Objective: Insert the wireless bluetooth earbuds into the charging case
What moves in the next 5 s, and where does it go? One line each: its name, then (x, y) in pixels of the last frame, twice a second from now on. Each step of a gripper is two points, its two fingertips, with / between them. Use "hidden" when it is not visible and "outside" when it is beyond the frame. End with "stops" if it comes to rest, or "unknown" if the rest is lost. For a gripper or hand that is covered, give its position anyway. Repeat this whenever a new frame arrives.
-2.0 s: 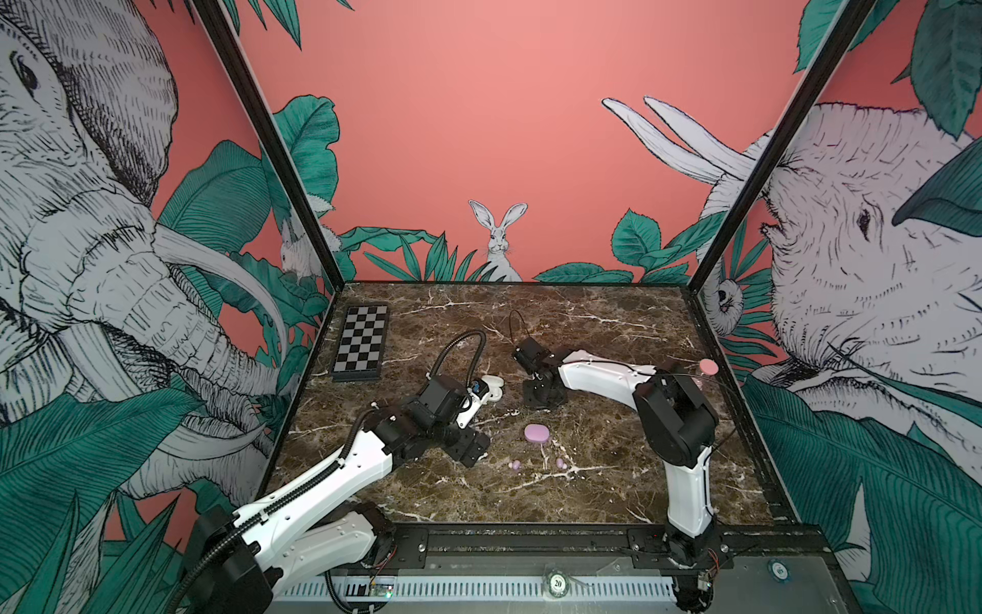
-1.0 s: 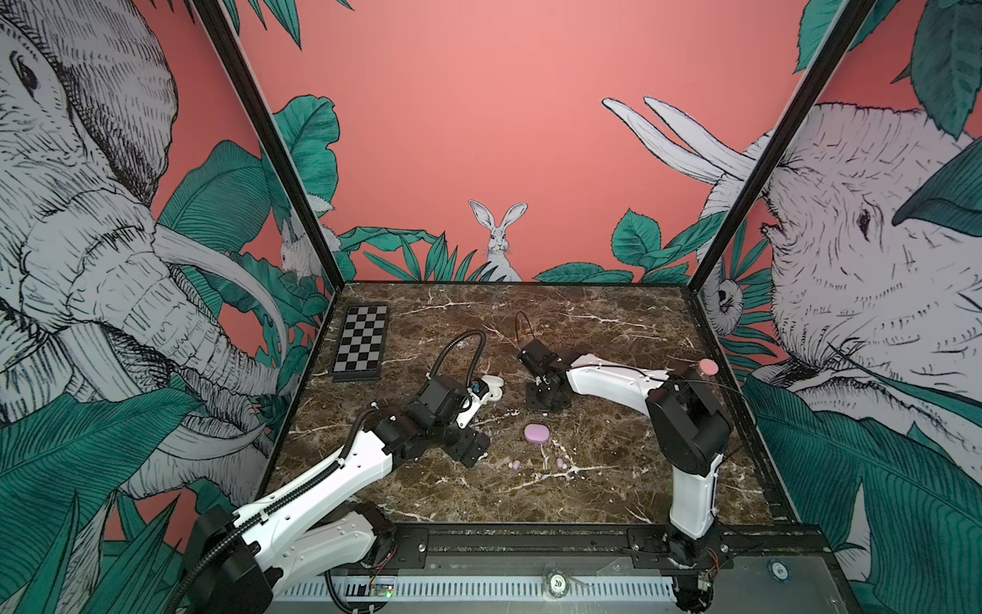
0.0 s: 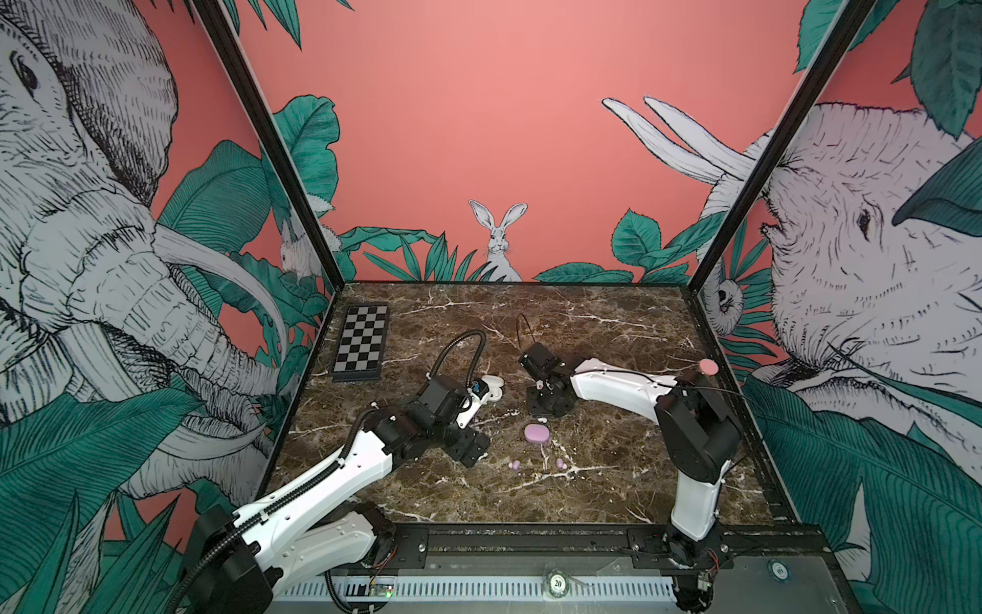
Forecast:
right gripper: (537, 416)/(546, 418) (536, 416)/(542, 418) (535, 415)/(541, 417) (532, 412)/(538, 414) (526, 406)/(532, 408) (520, 401)/(526, 402) (514, 405)/(520, 407) (510, 407)/(516, 408) (508, 407)/(514, 409) stops

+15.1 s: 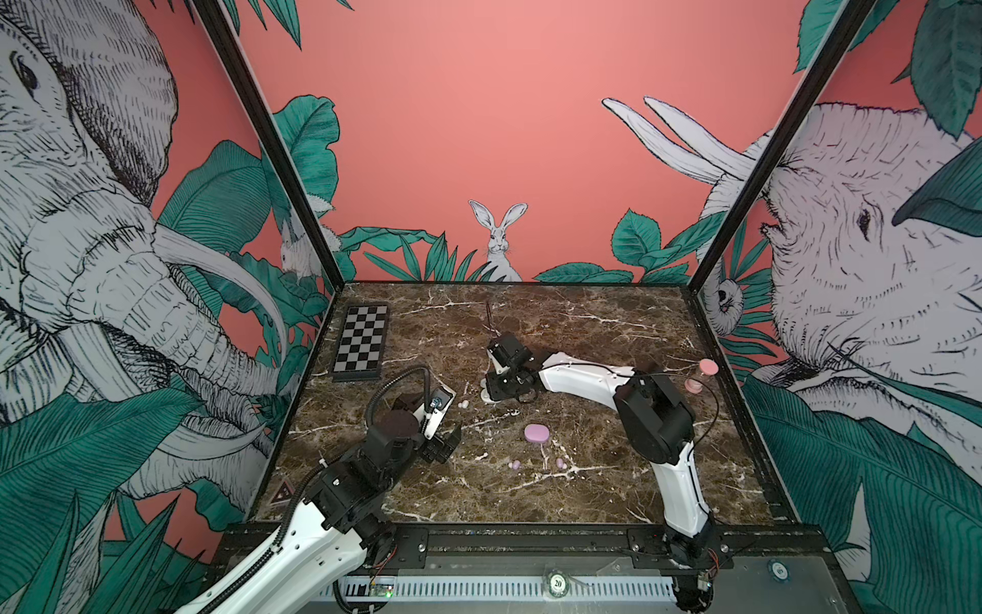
left gripper: (460, 430)/(450, 454) (460, 430)/(450, 454) (460, 430)/(450, 454) (460, 430)/(450, 454) (458, 427)/(448, 453) (448, 420)/(441, 448) (441, 422)/(436, 449) (444, 425)/(437, 455) stops
right gripper: (491, 399)/(497, 401) (493, 399)/(499, 401) (493, 399)/(499, 401) (493, 398)/(499, 399) (487, 394)/(495, 395) (476, 393)/(488, 398) (463, 393)/(477, 399) (457, 397)/(471, 402) (455, 401)/(469, 406) stops

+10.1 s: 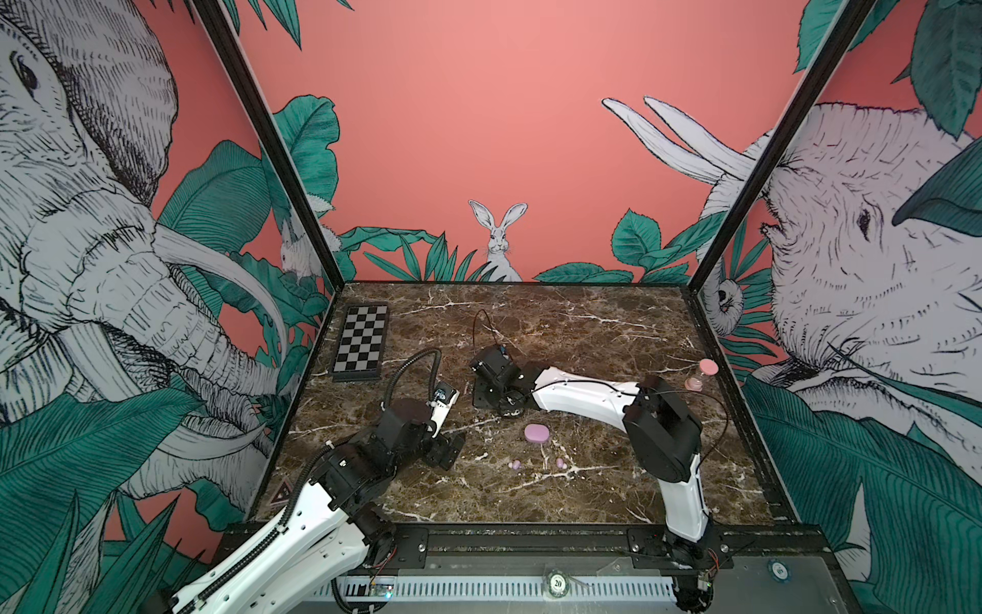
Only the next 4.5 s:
left gripper: (465, 434)/(453, 462) (450, 424)/(442, 454) stops
right gripper: (476, 405)/(483, 408) (456, 396)/(463, 399) (440, 401)/(448, 404) (439, 398)/(447, 401) (439, 401)/(447, 404) (439, 403)/(447, 406) (441, 405)/(449, 408) (445, 406)/(452, 409) (441, 400)/(449, 403) (438, 398)/(446, 402)

